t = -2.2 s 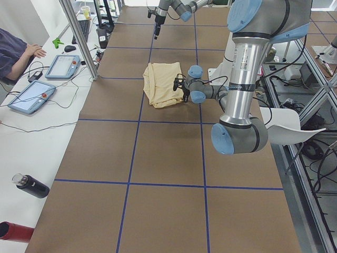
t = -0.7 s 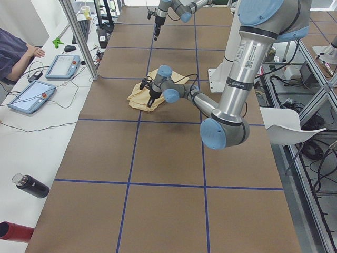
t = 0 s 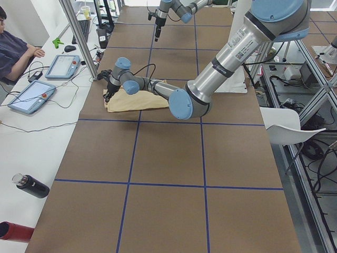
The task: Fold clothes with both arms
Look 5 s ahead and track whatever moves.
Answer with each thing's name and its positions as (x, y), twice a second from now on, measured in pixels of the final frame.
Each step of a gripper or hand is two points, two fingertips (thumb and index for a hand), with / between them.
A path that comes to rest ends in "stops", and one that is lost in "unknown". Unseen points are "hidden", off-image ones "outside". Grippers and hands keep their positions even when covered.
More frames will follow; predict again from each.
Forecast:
pale yellow shirt: (136, 97) (136, 97) (136, 97) (136, 97) (136, 97) (136, 97) (136, 97) (139, 94) (152, 85) (154, 83) (156, 81)
hand (with wristwatch) on the left: (38, 49)/(43, 51) (38, 49)/(43, 51) (37, 47)/(42, 50) (34, 45)/(40, 49) (32, 43)/(38, 48) (32, 44)/(38, 48) (32, 45)/(37, 49) (32, 45)/(37, 50) (33, 44)/(38, 49) (34, 46)/(39, 49) (36, 47)/(41, 48)
hand (bare wrist) on the right: (41, 50)/(45, 53) (41, 50)/(45, 53) (41, 50)/(45, 53) (41, 50)/(45, 53) (41, 50)/(45, 53) (41, 50)/(45, 53) (41, 50)/(45, 52) (41, 50)/(45, 52) (42, 49)/(46, 52) (49, 45)/(53, 48) (56, 41)/(60, 43)
robot's left gripper: (107, 102)/(108, 102) (110, 106)/(116, 100) (112, 107)/(121, 99) (112, 106)/(121, 99) stops
robot's right gripper: (156, 41)/(156, 37) (150, 56)/(152, 52) (146, 73)/(149, 69) (148, 79)/(150, 76) (149, 80)/(151, 77) (151, 80)/(152, 78) (151, 80)/(152, 79) (153, 77)/(153, 77) (167, 68)/(167, 68) (173, 66)/(173, 66) (171, 65)/(171, 64)

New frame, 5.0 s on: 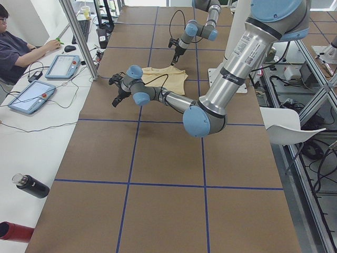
green-handled reacher stick: (62, 34) (57, 30) (50, 27) (41, 23) (34, 20) (33, 16) (32, 18) (31, 20) (30, 21) stops
hand (with wristwatch) on the left: (36, 47)/(41, 48) (35, 28)/(39, 30) (34, 20)/(36, 22) (33, 18)/(33, 17) (33, 16)/(32, 15) (32, 16)/(35, 17) (32, 17)/(35, 18) (31, 17)/(34, 20) (30, 19)/(33, 21) (28, 19)/(30, 21) (25, 18)/(24, 16)
hand (bare wrist) on the right: (56, 41)/(61, 43) (50, 38)/(54, 39) (48, 37)/(52, 38) (49, 38)/(54, 39) (50, 39)/(55, 41) stops
robot's right gripper: (171, 65)/(171, 64) (164, 68)/(166, 61) (159, 73)/(161, 65) (157, 75)/(159, 66) (157, 75)/(159, 66) (157, 73)/(158, 64) (156, 68)/(157, 58) (157, 63)/(158, 54) (152, 66)/(153, 58) (144, 72)/(146, 64) (142, 69)/(143, 60)

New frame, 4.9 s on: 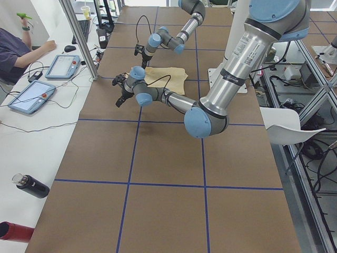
green-handled reacher stick: (27, 22) (25, 18) (23, 16) (24, 15) (25, 15) (30, 15) (36, 15) (35, 16) (33, 18) (32, 20) (35, 21)
hand (with wristwatch) on the left: (25, 19)/(24, 17) (22, 15)/(19, 12) (22, 14)/(18, 12) (22, 14)/(19, 12) (24, 14)/(21, 12) (29, 15)/(29, 14) (34, 16)/(37, 15) (34, 17)/(36, 16) (33, 17)/(33, 16) (32, 18)/(30, 16) (34, 18)/(36, 17)
robot's left gripper: (118, 106)/(126, 99) (119, 106)/(127, 99) (120, 104)/(127, 95) (142, 99)/(147, 89) (168, 94)/(170, 84) (176, 96)/(177, 87) (179, 95)/(180, 89) (180, 96)/(181, 90) (180, 96)/(181, 91) (182, 94)/(182, 93) (183, 92)/(183, 92)
robot's right gripper: (142, 70)/(143, 61) (142, 64)/(143, 55) (144, 57)/(144, 49) (158, 51)/(160, 45) (168, 54)/(169, 48) (171, 55)/(171, 49) (171, 55)/(172, 50) (171, 55)/(172, 50) (171, 55)/(172, 50) (172, 56)/(172, 51) (172, 59)/(173, 54)

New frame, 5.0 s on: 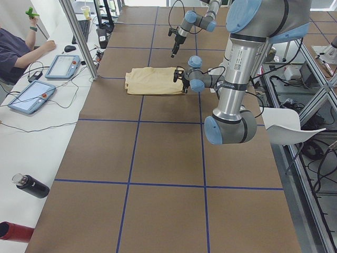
pale yellow shirt: (156, 81) (156, 81) (156, 81) (156, 81) (156, 81) (156, 80) (161, 78) (166, 77) (167, 78) (164, 79) (160, 79)
green-handled reacher stick: (35, 21) (35, 21) (34, 21) (34, 21) (35, 20) (37, 19) (38, 17) (37, 15) (35, 12) stops
robot's left gripper: (183, 92)/(183, 92) (183, 92)/(183, 92) (183, 92)/(183, 92) (183, 92)/(183, 92) (183, 92)/(183, 92) (183, 92)/(183, 92) (186, 85)/(186, 85) (196, 74)/(196, 73) (189, 75)/(189, 75) (168, 75)/(168, 75) (150, 80)/(150, 80)
robot's right gripper: (171, 59)/(173, 54) (169, 67)/(171, 63) (169, 70)/(170, 67) (170, 71)/(171, 68) (171, 71)/(171, 69) (171, 70)/(171, 69) (174, 65)/(174, 64) (181, 57)/(182, 57) (174, 58)/(174, 58) (163, 60)/(163, 60) (158, 64)/(158, 64)

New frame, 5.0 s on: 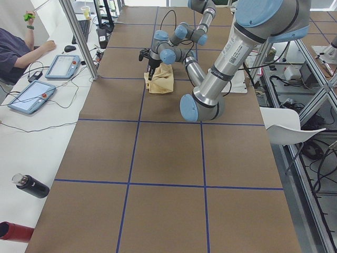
pale yellow shirt: (160, 79) (157, 80) (155, 81) (154, 81) (154, 81) (153, 81) (152, 80) stops
green-handled reacher stick: (35, 11) (38, 17) (40, 23) (39, 22) (37, 21) (36, 20) (35, 19) (34, 18) (33, 18) (32, 19) (30, 20)
hand (with wristwatch) on the left: (31, 14)/(33, 13) (35, 17)/(38, 17) (38, 20)/(42, 21) (35, 19)/(38, 19) (33, 18)/(34, 17) (30, 17)/(31, 15) (28, 17)/(26, 15) (26, 16)/(23, 15) stops
robot's left gripper: (150, 80)/(150, 80) (138, 88)/(139, 86) (128, 95)/(135, 88) (126, 100)/(135, 93) (126, 101)/(135, 93) (126, 101)/(135, 94) (126, 101)/(135, 94) (127, 101)/(136, 94) (127, 101)/(136, 94) (131, 104)/(141, 97) (123, 124)/(136, 116)
robot's right gripper: (158, 64)/(158, 64) (152, 67)/(153, 65) (150, 66)/(152, 60) (157, 77)/(161, 70) (161, 83)/(165, 76) (159, 82)/(163, 78) (151, 75)/(151, 75) (134, 70)/(134, 70) (136, 71)/(139, 65) (145, 51)/(146, 44) (155, 20)/(153, 15)

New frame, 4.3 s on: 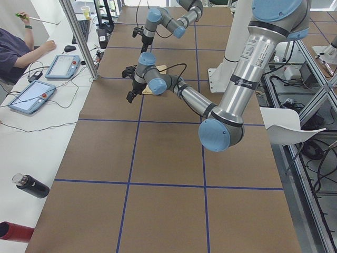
green-handled reacher stick: (32, 18) (31, 20) (29, 21) (28, 20) (25, 17) (24, 17) (25, 21) (21, 19) (22, 19) (27, 21) (27, 22)
robot's left gripper: (130, 102)/(139, 95) (128, 115)/(139, 107) (118, 149)/(133, 140) (130, 191)/(144, 176) (147, 195)/(158, 177) (154, 198)/(163, 179) (155, 200)/(161, 180) (152, 197)/(158, 177) stops
robot's right gripper: (141, 61)/(144, 54) (151, 29)/(151, 23) (164, 7)/(162, 2) (177, 3)/outside stops

